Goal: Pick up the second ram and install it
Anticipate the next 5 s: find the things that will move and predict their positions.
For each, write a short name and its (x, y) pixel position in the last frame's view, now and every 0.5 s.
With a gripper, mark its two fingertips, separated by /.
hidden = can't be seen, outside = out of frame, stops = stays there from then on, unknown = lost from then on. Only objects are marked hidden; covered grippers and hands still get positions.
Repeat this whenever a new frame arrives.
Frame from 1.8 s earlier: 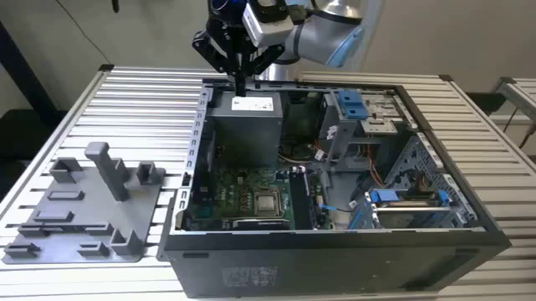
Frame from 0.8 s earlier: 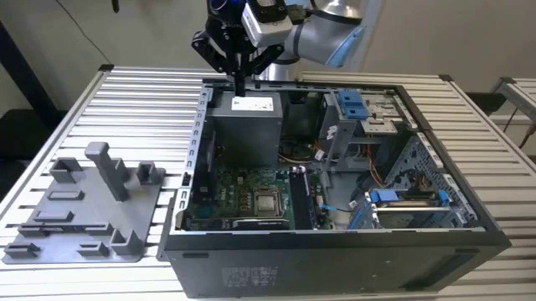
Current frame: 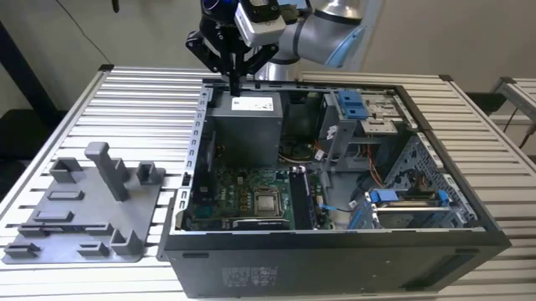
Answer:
gripper: (236, 95)/(235, 95) (233, 95)/(233, 95) (231, 95)/(231, 95) (228, 95)/(228, 95) (225, 95)/(224, 95) (219, 95)/(219, 95) (215, 95)/(214, 95) (212, 95)/(212, 95) (211, 95)/(210, 95) stops

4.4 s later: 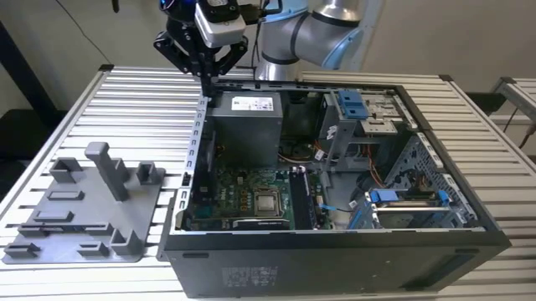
gripper: (209, 96)/(209, 96) (207, 96)/(207, 96) (205, 96)/(205, 96) (203, 96)/(203, 96) (201, 96)/(201, 96) (199, 96)/(199, 96) (196, 96)/(196, 96) (192, 96)/(192, 96) (189, 96)/(189, 96) (186, 96)/(185, 96) (183, 96)/(183, 96)

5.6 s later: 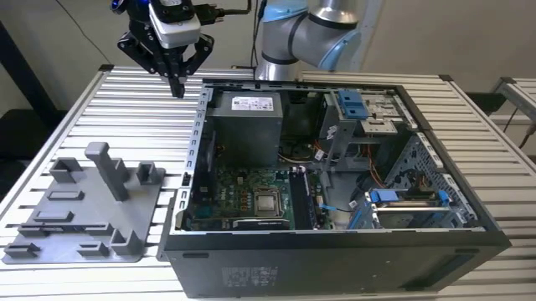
gripper: (180, 97)/(180, 97) (177, 97)/(177, 97) (175, 97)/(174, 97) (172, 97)/(171, 97) (169, 97)/(169, 97) (166, 97)/(166, 97) (162, 97)/(162, 97) (157, 98)/(156, 98) (150, 98)/(150, 98) (144, 98)/(144, 98) (139, 98)/(139, 98)

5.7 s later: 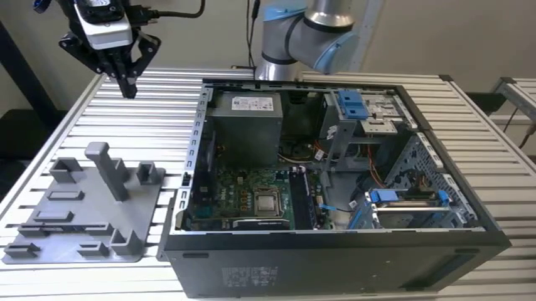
gripper: (132, 98)/(132, 98) (128, 98)/(127, 98) (124, 98)/(123, 98) (120, 98)/(119, 98) (115, 99)/(115, 99) (110, 99)/(109, 99) (104, 100)/(103, 100) (99, 101)/(99, 101) (95, 102)/(95, 102) (91, 103)/(90, 103) (86, 104)/(86, 104)

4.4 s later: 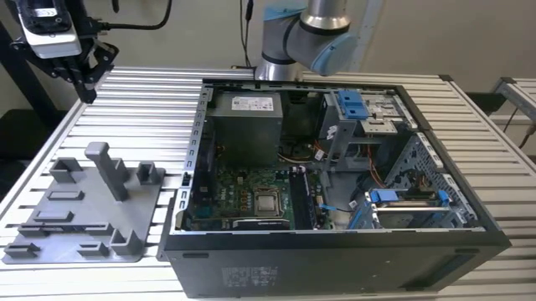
gripper: (91, 103)/(91, 103) (87, 104)/(87, 104) (83, 105)/(82, 105) (78, 106)/(78, 106) (73, 107)/(73, 107) (67, 108)/(67, 108) (64, 108)/(64, 108) (64, 108)/(64, 108) (63, 110)/(63, 110) (61, 114)/(61, 114) (59, 118)/(59, 118)

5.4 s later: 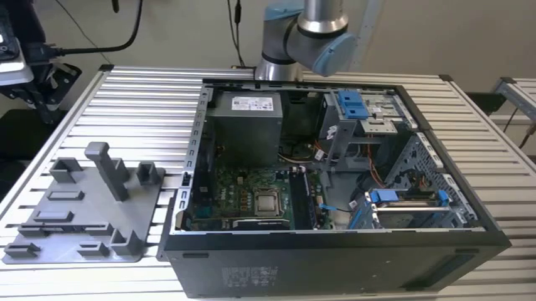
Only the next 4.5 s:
gripper: (57, 123)/(56, 123) (53, 130)/(53, 130) (51, 138)/(50, 138) (49, 143)/(49, 143) (49, 146)/(49, 146) (49, 146)/(49, 146) (49, 148)/(49, 148) (49, 152)/(49, 152) stops

